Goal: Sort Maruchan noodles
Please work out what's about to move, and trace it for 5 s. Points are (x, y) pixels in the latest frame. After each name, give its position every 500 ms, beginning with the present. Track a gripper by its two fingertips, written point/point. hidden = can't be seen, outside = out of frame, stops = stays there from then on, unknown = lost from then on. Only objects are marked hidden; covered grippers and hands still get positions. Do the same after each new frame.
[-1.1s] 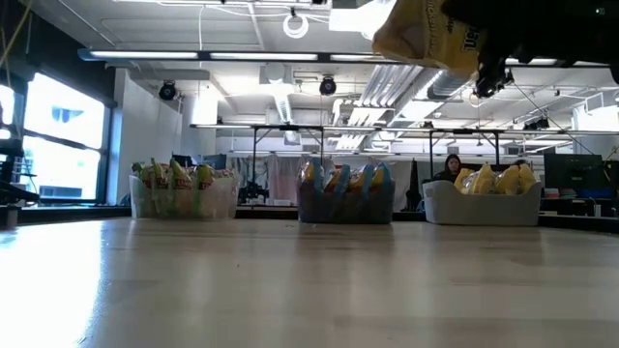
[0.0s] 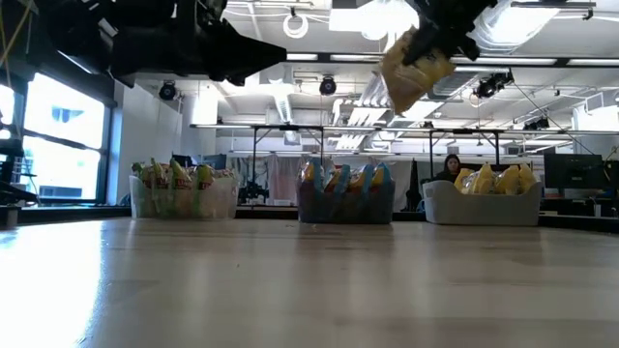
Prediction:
yellow Maruchan noodle packet: (415, 71) (426, 111) (437, 151) (449, 191) stops
robot's left gripper: (287, 54)/(286, 54) (287, 57)/(286, 56) (286, 63)/(286, 62) (286, 66)/(285, 66) (286, 67)/(285, 66) (267, 49)/(267, 48) (252, 35)/(252, 34) (219, 63)/(218, 62) (184, 66)/(183, 65) (159, 50)/(158, 50) (163, 70)/(162, 70)
robot's right gripper: (402, 64)/(407, 69) (440, 128)/(446, 130) (448, 172)/(455, 173) (445, 185)/(457, 186) (436, 153)/(447, 155) (396, 100)/(397, 100) (394, 89)/(394, 89) (419, 88)/(419, 88) (425, 84)/(425, 84) (457, 102)/(457, 102) (470, 103)/(470, 103)

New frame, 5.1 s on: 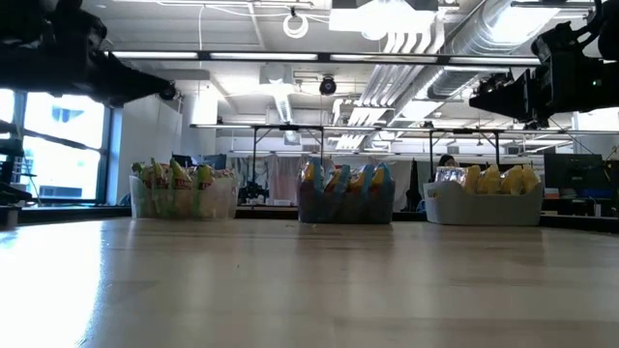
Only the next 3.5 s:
robot's left gripper: (167, 80)/(167, 80) (169, 95)/(168, 94) (171, 112)/(171, 111) stops
robot's right gripper: (470, 103)/(470, 103) (469, 106)/(469, 106) (466, 131)/(466, 131) stops

